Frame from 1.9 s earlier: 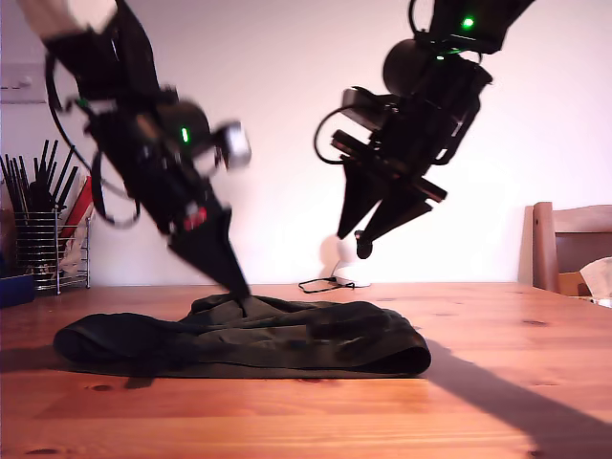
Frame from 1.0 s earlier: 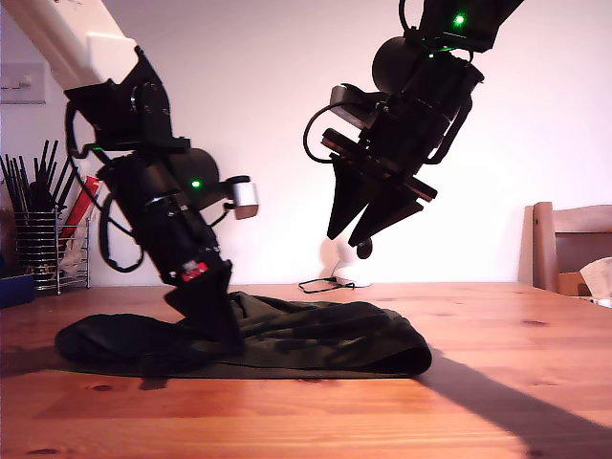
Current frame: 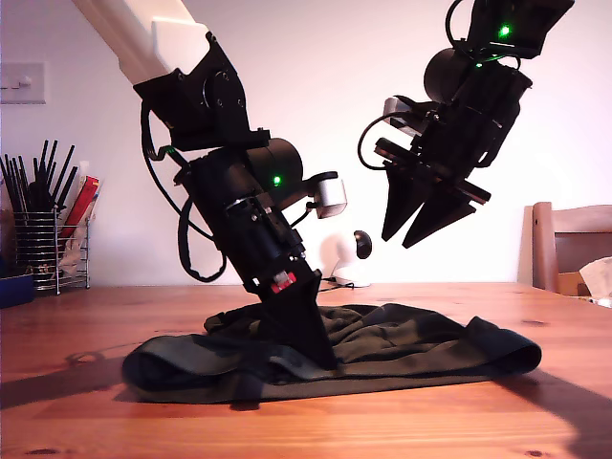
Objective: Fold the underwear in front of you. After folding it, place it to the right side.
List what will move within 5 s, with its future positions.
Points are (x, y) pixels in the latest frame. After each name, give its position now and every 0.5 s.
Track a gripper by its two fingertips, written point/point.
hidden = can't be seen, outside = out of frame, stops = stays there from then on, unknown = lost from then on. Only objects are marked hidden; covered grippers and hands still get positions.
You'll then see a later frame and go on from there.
dark olive underwear: (327, 355) (321, 355) (316, 356) (310, 357) (310, 357) (310, 357) (310, 357) (310, 357) (310, 357) (308, 355) (302, 353)
robot's left gripper: (337, 368)/(337, 369) (327, 336)/(328, 336) (302, 323)/(302, 323) (304, 321)/(306, 320) (310, 319)/(317, 314) (306, 322)/(314, 320) (309, 322)/(317, 319) (315, 331)/(323, 329) (311, 350)/(315, 350) (307, 353)/(307, 353) (294, 310)/(295, 310)

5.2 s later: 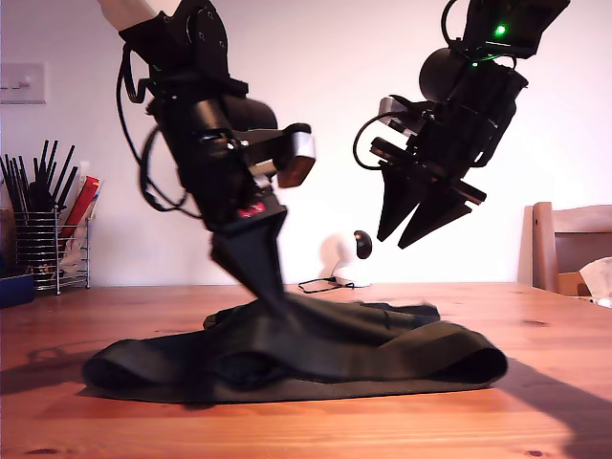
dark olive underwear: (298, 353) (273, 357) (258, 361) (243, 365) (252, 362) (261, 359) (266, 358) stops
robot's left gripper: (271, 317)/(271, 317) (203, 321)/(203, 321) (184, 338)/(186, 337) (145, 391)/(154, 386) (196, 345)/(216, 331) (227, 286)/(241, 285) (194, 278)/(210, 273) (202, 301)/(226, 290) (222, 321)/(240, 310) (272, 297)/(274, 296) (203, 313)/(233, 301)
robot's right gripper: (382, 242)/(400, 249) (381, 242)/(399, 248) (378, 242)/(396, 248) (374, 239)/(392, 246) (366, 235)/(383, 242) (360, 235)/(377, 242) (360, 235)/(378, 243) (360, 234)/(377, 242) stops

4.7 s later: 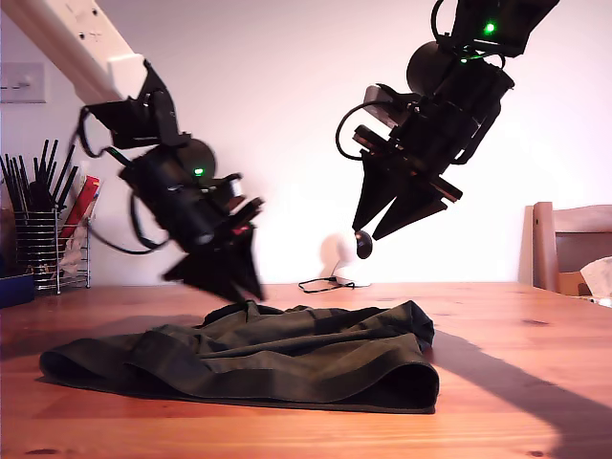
dark olive underwear: (266, 358) (266, 358) (266, 358) (266, 358) (266, 358) (261, 353) (237, 341) (198, 327) (190, 332) (192, 335) (194, 339)
robot's left gripper: (256, 308)/(266, 302) (201, 318)/(236, 303) (203, 320)/(240, 302) (216, 336)/(248, 317) (240, 320)/(242, 319) (225, 321)/(226, 320) (223, 255)/(224, 255) (166, 252)/(167, 252) (140, 253)/(157, 256) (211, 257)/(225, 253) (233, 259)/(250, 254)
robot's right gripper: (356, 232)/(373, 240) (356, 232)/(373, 239) (356, 232)/(373, 239) (355, 231)/(372, 239) (354, 230)/(371, 237) (354, 230)/(371, 237) (354, 230)/(371, 237) (355, 232)/(372, 239) (356, 236)/(374, 244) (360, 246)/(376, 254) (352, 330)/(381, 342)

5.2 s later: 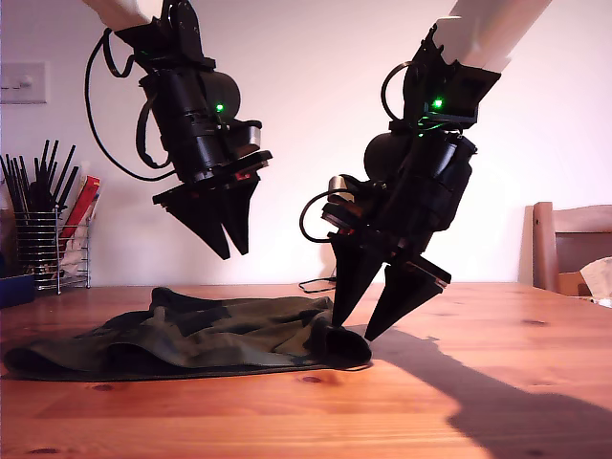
dark olive underwear: (195, 340) (193, 340) (188, 340) (229, 342) (280, 342) (292, 337) (259, 343) (213, 354) (206, 356) stops
robot's left gripper: (230, 259)/(246, 255) (220, 260)/(236, 256) (217, 261)/(233, 257) (200, 263)/(216, 259) (172, 265)/(189, 262) (165, 265)/(181, 261) (157, 266)/(174, 262) (127, 268)/(145, 264) (130, 267)/(147, 263) (138, 263)/(153, 258) (169, 307)/(179, 303)
robot's right gripper: (341, 329)/(370, 342) (326, 327)/(357, 344) (318, 343)/(344, 358) (356, 361)/(359, 361) (464, 346)/(467, 346) (391, 262)/(393, 262) (258, 253)/(261, 253) (122, 345)/(126, 346) (125, 348)/(164, 353) (139, 216)/(176, 236) (277, 242)/(282, 244)

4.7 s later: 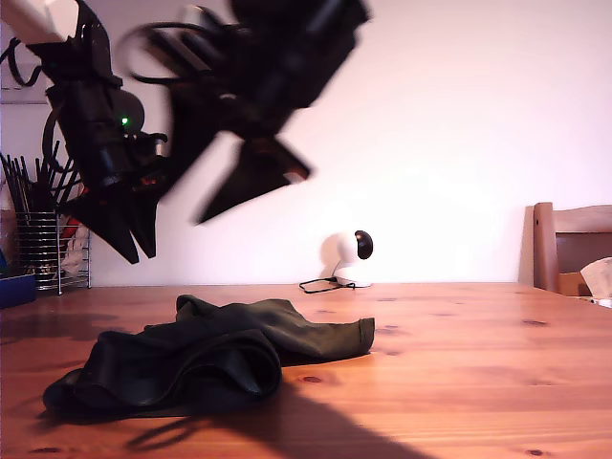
dark olive underwear: (206, 356) (208, 357) (210, 359) (232, 362) (276, 368) (312, 373) stops
robot's left gripper: (142, 275)/(155, 270) (204, 309)/(214, 305) (224, 342)/(231, 340) (301, 341)/(307, 339) (316, 336)/(322, 333) (389, 337)/(395, 334) (408, 339)/(415, 336) (401, 346)/(408, 342) (404, 345)/(411, 341) (407, 349)/(414, 344) (417, 343)/(424, 339)
robot's right gripper: (203, 222)/(232, 236) (308, 248)/(309, 248) (376, 255)/(377, 255) (427, 320)/(428, 320) (458, 204)/(459, 204) (485, 273)/(486, 273) (469, 325)/(479, 326) (469, 326)/(464, 307) (487, 394)/(470, 366) (491, 445)/(469, 413) (451, 405)/(450, 403)

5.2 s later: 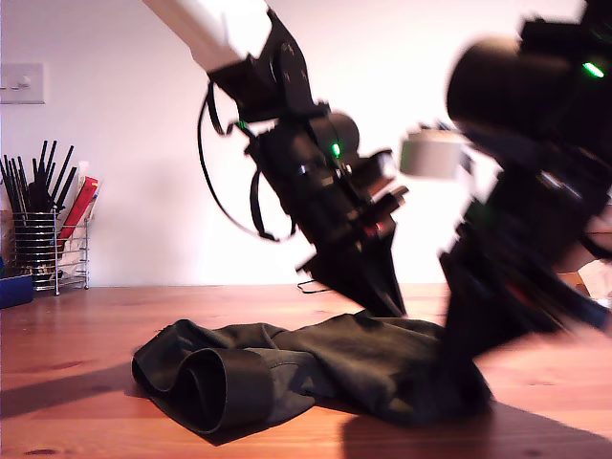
dark olive underwear: (310, 374) (306, 358) (301, 328) (292, 338) (286, 346) (285, 348) (282, 348) (301, 370) (304, 377) (289, 371) (279, 365)
robot's left gripper: (400, 325)/(406, 322) (316, 325)/(322, 325) (284, 288)/(290, 288) (305, 244)/(311, 241) (309, 304)/(315, 303) (316, 317)/(320, 317) (301, 361)/(305, 361) (340, 380)/(344, 381) (329, 382)/(333, 382) (318, 372)/(322, 372) (299, 353)/(303, 352)
robot's right gripper: (440, 392)/(439, 391) (394, 288)/(394, 288) (377, 194)/(377, 193) (364, 258)/(364, 257) (372, 245)/(373, 244) (375, 249)/(377, 247) (381, 253)/(395, 244) (382, 230)/(398, 221) (383, 267)/(404, 270) (382, 267)/(402, 272) (363, 241)/(377, 251)

